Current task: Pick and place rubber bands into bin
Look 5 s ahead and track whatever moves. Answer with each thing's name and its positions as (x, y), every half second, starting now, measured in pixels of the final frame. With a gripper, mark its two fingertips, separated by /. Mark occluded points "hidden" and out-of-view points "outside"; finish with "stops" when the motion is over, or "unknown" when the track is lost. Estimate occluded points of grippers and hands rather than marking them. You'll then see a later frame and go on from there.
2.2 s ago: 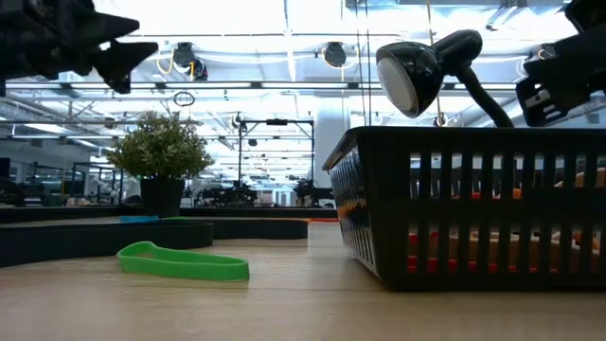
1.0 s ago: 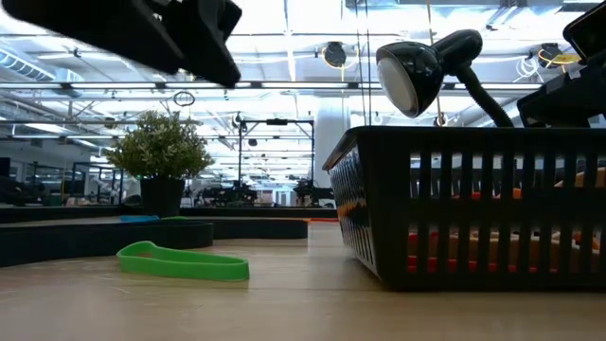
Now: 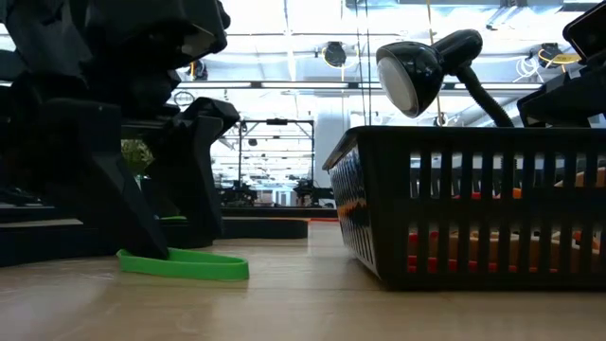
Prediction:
green rubber band: (182, 262) (179, 255) (193, 222) (278, 84) (346, 16) (384, 71) (418, 144) (440, 176) (451, 187) (456, 191) (456, 191)
robot's left gripper: (218, 239)/(162, 265) (185, 261)/(179, 263) (185, 172)/(183, 172) outside (361, 4)/(361, 4) (383, 58)/(383, 58) (391, 138)/(390, 138) (399, 133)/(397, 133) (393, 127)/(382, 128) (279, 68)/(270, 65) (212, 149)/(212, 150)
robot's right gripper: (548, 118)/(524, 128) (549, 120)/(525, 130) (549, 121)/(525, 130) (549, 122)/(524, 131) (550, 125)/(525, 133) (551, 131)/(526, 138) (551, 132)/(526, 139) stops

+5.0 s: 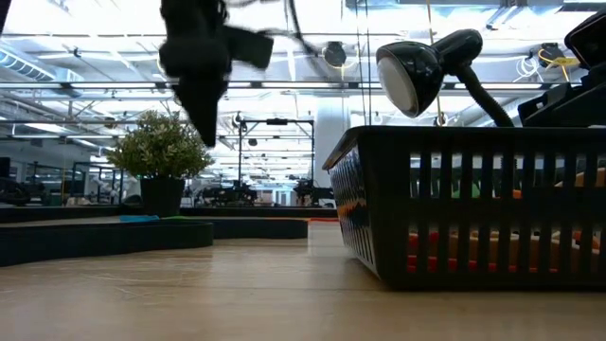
wide black rubber band: (232, 228) (232, 228) (232, 228) (232, 228) (232, 228) (232, 228) (244, 168) (332, 93) (436, 19) (472, 119) (492, 128)
robot's left gripper: (212, 149)/(212, 150) (216, 194)/(212, 194) (222, 191)/(218, 191) (222, 213)/(219, 215) (215, 239)/(212, 243) (209, 237)/(209, 237) (256, 129)/(255, 129) outside outside (480, 70)/(480, 69) (488, 86)/(490, 83)

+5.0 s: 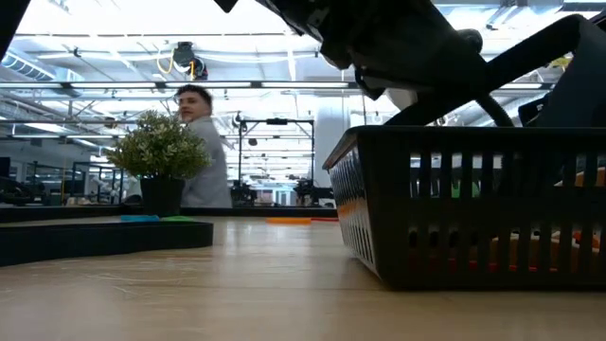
wide black rubber band: (492, 128) (497, 138) (501, 196) (502, 213) stops
wide black rubber band: (98, 242) (98, 242) (98, 242) (98, 242) (98, 242) (98, 242) (98, 242) (98, 242) (98, 242) (163, 160) (227, 78)
robot's left gripper: (488, 86)/(490, 83) (483, 94)/(486, 90) (480, 100)/(493, 81) (402, 44)/outside (201, 64)/(181, 32) (204, 149)/(190, 138) (201, 179)/(184, 172) (185, 241)/(165, 249) (171, 240)/(169, 241) (188, 182)/(187, 182) (264, 22)/(263, 19)

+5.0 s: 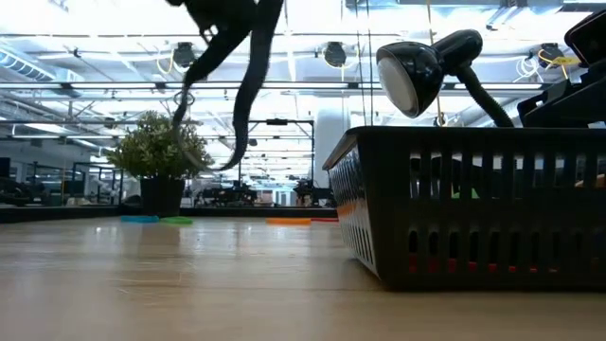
wide black rubber band: (227, 78) (258, 43) (289, 8) (343, 45) (397, 81) (451, 118) (460, 159) (483, 199) stops
robot's left gripper: (264, 22)/(263, 19) outside outside outside outside (428, 90)/(428, 85) (422, 103)/(421, 87) (409, 86)/(405, 54) (252, 94)/(235, 76) (96, 159)/(46, 151) (23, 162)/outside
robot's right gripper: (551, 132)/(526, 139) (550, 130)/(526, 138) (550, 129)/(526, 137) (550, 125)/(526, 134) (550, 123)/(526, 132) stops

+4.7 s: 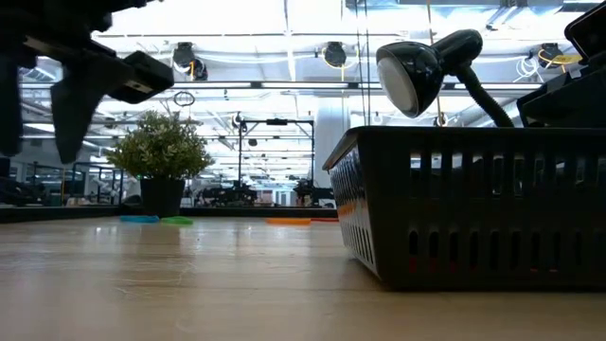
orange rubber band: hidden hidden hidden hidden hidden hidden hidden hidden hidden (488, 112) (491, 149)
robot's left gripper: (63, 164)/(3, 156) (7, 188)/outside outside outside outside outside (60, 191)/(58, 190) outside outside (485, 111)/(485, 111) (471, 134)/(474, 130)

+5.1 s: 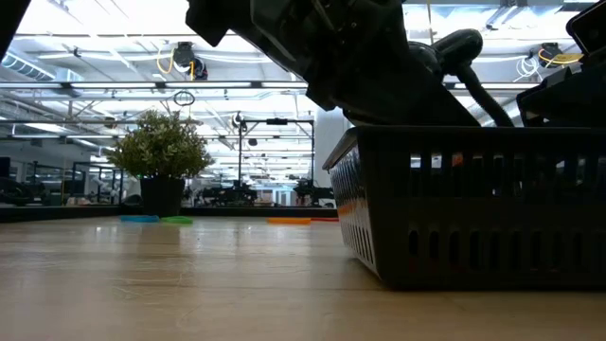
orange rubber band: (492, 159) (511, 166) (529, 173) (535, 175) stops
robot's left gripper: (471, 134)/(474, 130) (466, 128)/(470, 113) (417, 97)/(406, 57) (211, 80)/(156, 27) (103, 82)/outside (85, 89)/outside (36, 175)/outside outside outside outside outside

